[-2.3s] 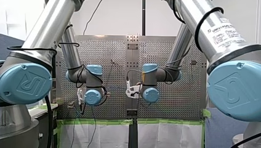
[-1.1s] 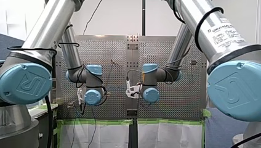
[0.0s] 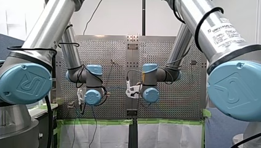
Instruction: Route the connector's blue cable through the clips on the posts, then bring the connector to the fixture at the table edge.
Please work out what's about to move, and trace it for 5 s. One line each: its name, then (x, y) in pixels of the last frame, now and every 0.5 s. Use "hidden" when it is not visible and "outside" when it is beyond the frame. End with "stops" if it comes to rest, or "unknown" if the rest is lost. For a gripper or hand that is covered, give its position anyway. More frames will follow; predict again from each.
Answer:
robot's left gripper: (103, 90) (103, 90) (103, 90) (103, 90) (103, 90) (103, 90) (103, 90) (102, 90) (102, 90) (104, 95) (103, 99)
robot's right gripper: (140, 87) (140, 87) (140, 87) (140, 87) (140, 87) (140, 87) (140, 87) (138, 93) (138, 100) stops

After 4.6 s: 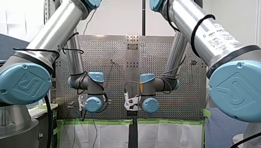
blue cable with connector: (93, 116) (94, 114) (96, 111) (100, 105) (100, 100) (100, 98) (100, 97) (98, 96) (96, 95) (95, 95) (93, 95)
robot's left gripper: (104, 97) (103, 98) (102, 90) (105, 78) (106, 69) (106, 66) (105, 63) (105, 61) (103, 61) stops
robot's right gripper: (139, 100) (140, 98) (142, 80) (142, 72) (142, 71) (142, 68) (141, 66) (141, 64) (141, 64) (143, 63) (146, 63)

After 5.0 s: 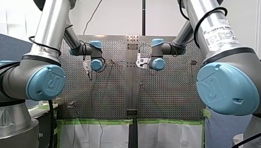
blue cable with connector: (93, 95) (99, 95) (101, 95) stops
robot's left gripper: (102, 61) (103, 62) (105, 65) (106, 63) (107, 62) (108, 62) (108, 62) (109, 61) (110, 61) (115, 60) (121, 61)

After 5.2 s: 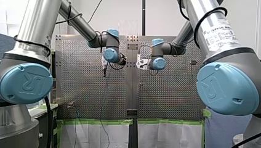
robot's left gripper: (124, 61) (123, 61) (121, 62) (120, 62) (119, 62) (121, 62) (122, 63) (125, 70) (128, 79) (128, 81) (130, 85)
robot's right gripper: (146, 65) (146, 66) (146, 66) (146, 66) (146, 66) (146, 66) (147, 67) (151, 74) (153, 77) (156, 79) (157, 80)

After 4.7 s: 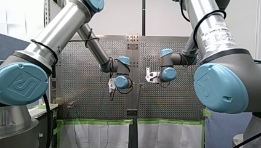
robot's right gripper: (157, 79) (157, 84) (160, 87) (161, 87) (161, 87) (161, 87) (161, 87) (163, 87) (165, 86) (167, 86) (168, 86)

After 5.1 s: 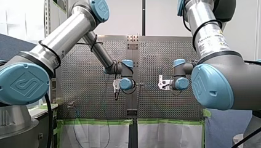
robot's left gripper: (132, 84) (131, 85) (131, 87) (131, 85) (131, 83) (130, 81) (133, 82) (136, 85) (139, 86) stops
robot's right gripper: (168, 86) (169, 86) (169, 86) (170, 84) (172, 85) (174, 82) stops

